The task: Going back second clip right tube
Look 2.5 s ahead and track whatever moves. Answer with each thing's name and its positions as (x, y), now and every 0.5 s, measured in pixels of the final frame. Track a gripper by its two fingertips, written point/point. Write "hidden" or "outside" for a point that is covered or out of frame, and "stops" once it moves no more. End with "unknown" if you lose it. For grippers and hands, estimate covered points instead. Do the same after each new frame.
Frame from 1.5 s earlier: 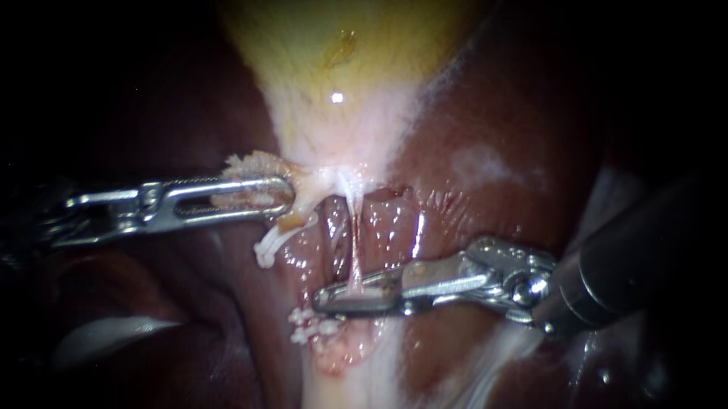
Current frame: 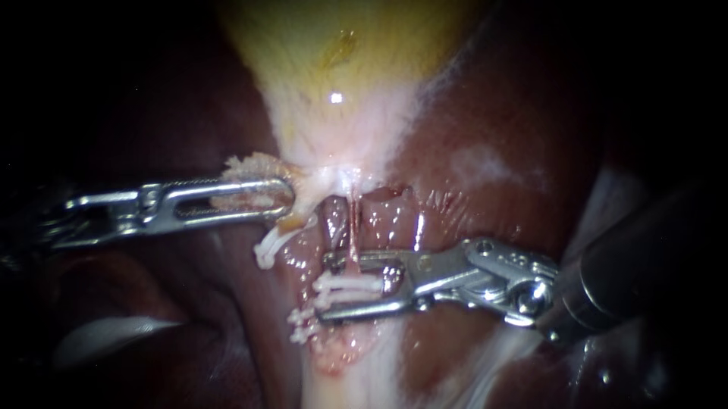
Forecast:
right gripper: (325, 259)/(316, 316) (325, 262)/(317, 316) (348, 249)/(346, 309) (387, 226)/(388, 291) (418, 213)/(419, 281) (444, 203)/(445, 274)

